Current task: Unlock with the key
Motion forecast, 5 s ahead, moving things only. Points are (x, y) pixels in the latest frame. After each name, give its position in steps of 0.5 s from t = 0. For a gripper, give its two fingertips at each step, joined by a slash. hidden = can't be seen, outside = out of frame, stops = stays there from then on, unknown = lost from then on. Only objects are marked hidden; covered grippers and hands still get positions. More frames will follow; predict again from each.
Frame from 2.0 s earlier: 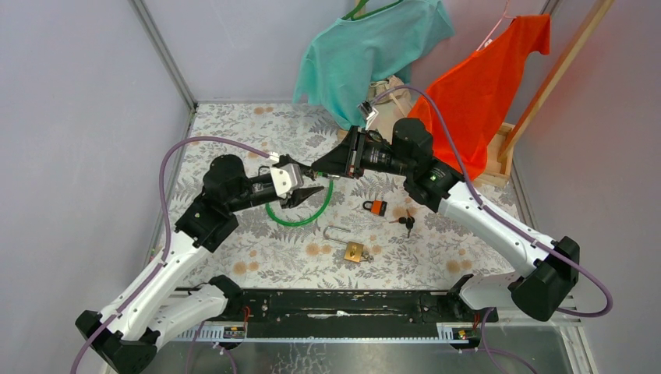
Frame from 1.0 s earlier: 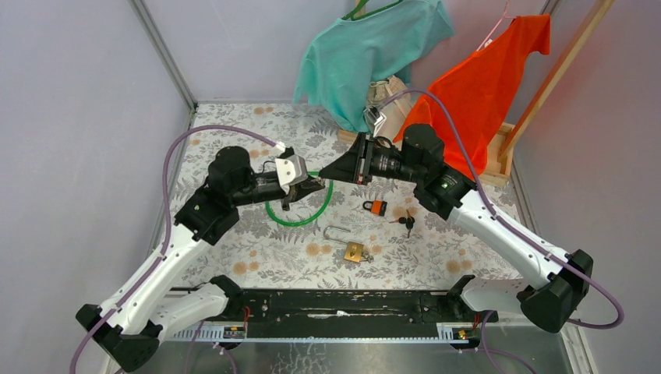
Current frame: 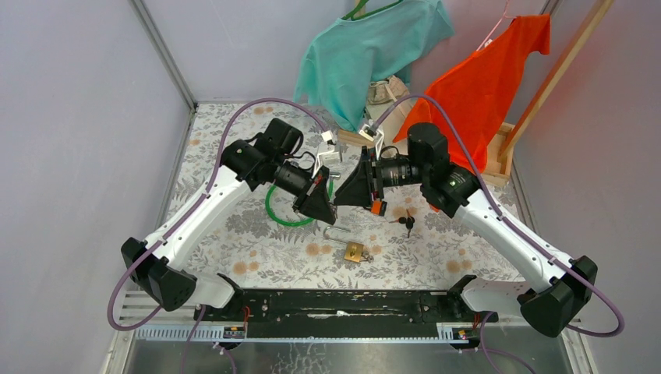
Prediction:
small silver keys: (335, 211) (335, 211) (335, 210) (334, 206) (335, 205) (337, 199) (337, 198) (335, 197) (334, 196) (333, 199) (332, 208)
robot's left gripper: (336, 221)/(336, 221) (336, 221)/(336, 221) (336, 219)/(336, 219) (332, 214)/(332, 219) (330, 213)/(330, 218) (330, 205)/(330, 215) (328, 191)/(330, 201) (327, 190)/(329, 197) (331, 198)/(331, 199) (329, 200)/(329, 200) (326, 210)/(326, 210)
robot's right gripper: (334, 201)/(335, 194) (332, 201)/(332, 197) (331, 201)/(331, 201) (337, 201)/(337, 201) (340, 199)/(340, 199) (342, 195)/(342, 195) (342, 194)/(342, 194) (342, 193)/(342, 193) (337, 189)/(337, 189) (338, 189)/(342, 178) (334, 193)/(334, 182)

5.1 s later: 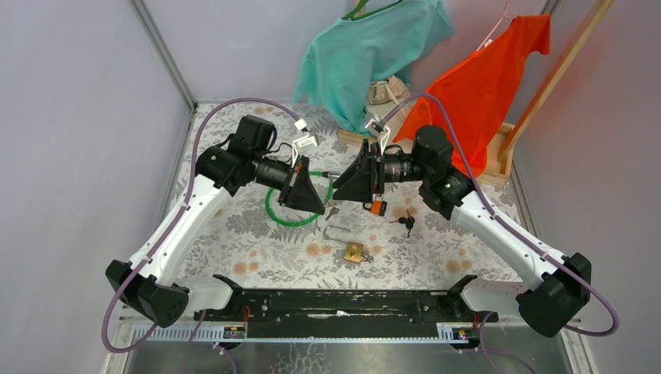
green cable lock: (301, 199) (301, 199) (301, 199) (301, 199) (301, 199) (301, 199) (302, 198) (304, 202) (307, 207) (294, 196) (281, 215)
small silver keys: (332, 211) (332, 205) (337, 207) (345, 204) (352, 201) (359, 198) (359, 196) (359, 196) (358, 195) (356, 186) (355, 172)
robot's left gripper: (326, 211)/(326, 211) (327, 209)/(327, 209) (327, 207)/(327, 207) (325, 196)/(328, 206) (309, 171)/(316, 182) (314, 161)/(320, 173) (317, 165)/(320, 172) (316, 175)/(317, 180) (316, 180)/(316, 180) (305, 162)/(305, 162) (287, 180)/(287, 180)
robot's right gripper: (333, 195)/(333, 184) (331, 196)/(331, 193) (333, 198)/(333, 197) (336, 198)/(336, 198) (350, 197)/(350, 197) (363, 192)/(363, 192) (366, 192)/(366, 192) (364, 192)/(364, 192) (362, 190)/(362, 190) (360, 180)/(360, 180) (358, 165)/(358, 165)

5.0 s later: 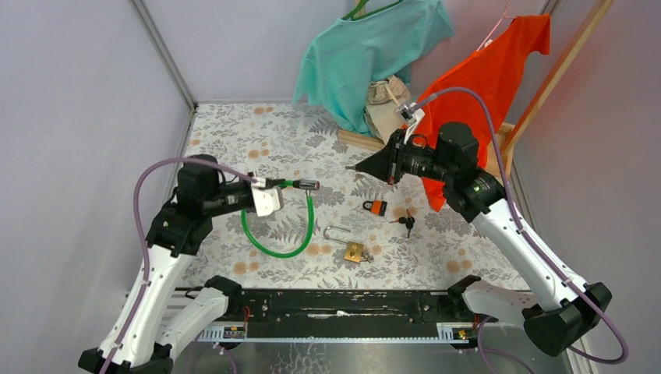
green cable lock: (280, 217) (285, 217) (289, 215) (289, 214) (289, 213) (289, 212) (290, 209) (290, 206) stops
small silver keys: (355, 172) (350, 183) (346, 196) (341, 197) (337, 195) (333, 192) (333, 190) (333, 190) (334, 189) stops
robot's right gripper: (358, 165)/(358, 165) (351, 183)/(351, 183) (351, 190)/(351, 190) (346, 191)/(346, 191) (344, 182)/(344, 182) (336, 182)/(336, 182) (337, 180)/(337, 180) (339, 181)/(339, 181) (335, 178)/(335, 178) stops

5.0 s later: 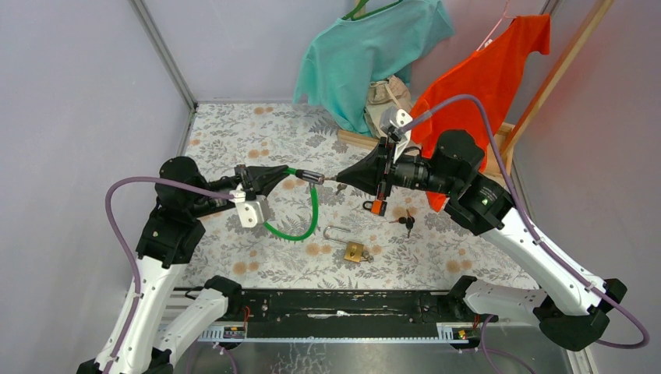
green cable lock: (291, 202) (289, 199) (287, 198) (283, 198) (278, 194) (273, 186) (270, 179) (272, 170) (279, 159) (283, 164) (293, 177)
small silver keys: (336, 184) (332, 181) (327, 179) (321, 181) (320, 183) (323, 183) (323, 177) (320, 158) (315, 129) (313, 130) (312, 143)
robot's left gripper: (292, 172)/(292, 172) (291, 170)/(291, 170) (290, 168)/(290, 168) (285, 169)/(285, 169) (285, 170)/(285, 170) (282, 167)/(282, 167) (283, 166)/(283, 166) (278, 149)/(278, 149) (272, 126)/(272, 126) (275, 133)/(275, 133) (288, 143)/(303, 181)
robot's right gripper: (337, 175)/(337, 175) (333, 174)/(333, 174) (327, 172)/(327, 172) (319, 173)/(319, 173) (323, 173)/(323, 173) (322, 172)/(322, 172) (324, 172)/(325, 172) (339, 157)/(342, 160) (311, 173)/(323, 161) (303, 164)/(308, 159) (314, 177)/(315, 176)

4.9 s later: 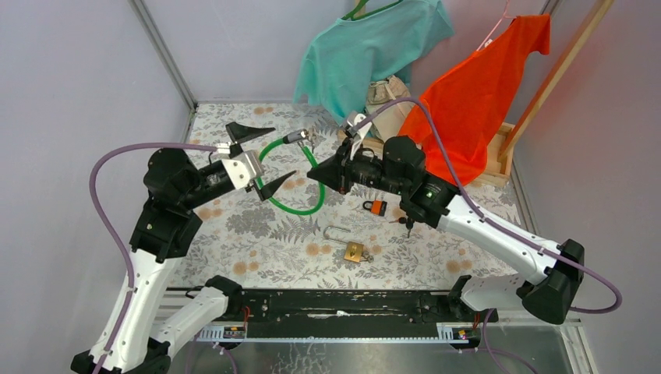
green cable lock: (290, 172) (299, 192) (304, 202) (297, 198) (293, 200) (290, 201) (284, 198) (280, 190) (275, 182) (287, 188) (298, 194)
small silver keys: (311, 137) (315, 159) (313, 168) (311, 168) (307, 173) (305, 178) (304, 178) (303, 179) (302, 178) (308, 169) (315, 161)
robot's left gripper: (279, 131)/(299, 169) (301, 153)/(308, 184) (305, 177)/(305, 180) (299, 174)/(300, 180) (296, 177)/(297, 183) (295, 179)/(296, 185) (293, 177)/(294, 184) (289, 174)/(290, 180) (285, 170)/(286, 176) (294, 163)/(296, 170) (303, 168)/(305, 174)
robot's right gripper: (310, 171)/(310, 170) (320, 189)/(321, 187) (323, 197)/(323, 196) (318, 198)/(323, 176) (303, 172)/(310, 159) (305, 168)/(308, 164) (304, 170)/(304, 170) (305, 171)/(305, 171) (302, 169)/(305, 174) (332, 171)/(340, 159) (315, 197)/(320, 176)

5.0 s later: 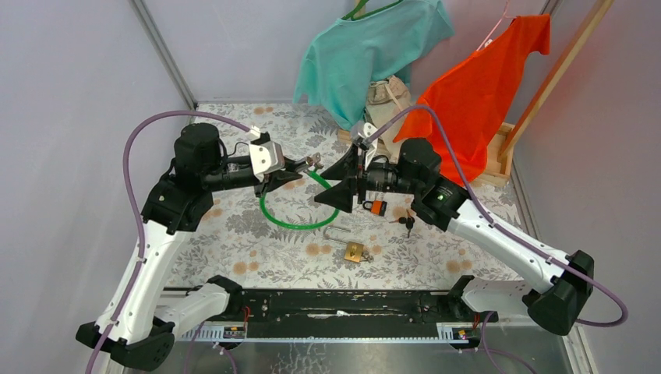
green cable lock: (299, 194) (303, 191) (300, 197) (293, 209) (291, 217) stops
small silver keys: (315, 161) (309, 145) (298, 145) hidden (301, 179) (301, 179) (301, 179) (301, 179) (301, 179) hidden hidden
robot's left gripper: (303, 168)/(305, 174) (298, 158)/(301, 164) (281, 143)/(285, 147) (279, 174)/(282, 177) (278, 179)/(281, 182) (266, 158)/(282, 177) (240, 143)/(262, 159) (209, 134)/(237, 147) (244, 148)/(267, 163) (280, 166)/(299, 185) (310, 189)/(323, 209)
robot's right gripper: (315, 197)/(320, 176) (325, 193)/(325, 192) (324, 199)/(325, 198) (321, 220)/(323, 219) (326, 239)/(348, 227) (358, 205)/(385, 200) (376, 203)/(402, 202) (388, 208)/(410, 210) (402, 220)/(419, 223) (402, 222)/(409, 223) (399, 225)/(402, 225)

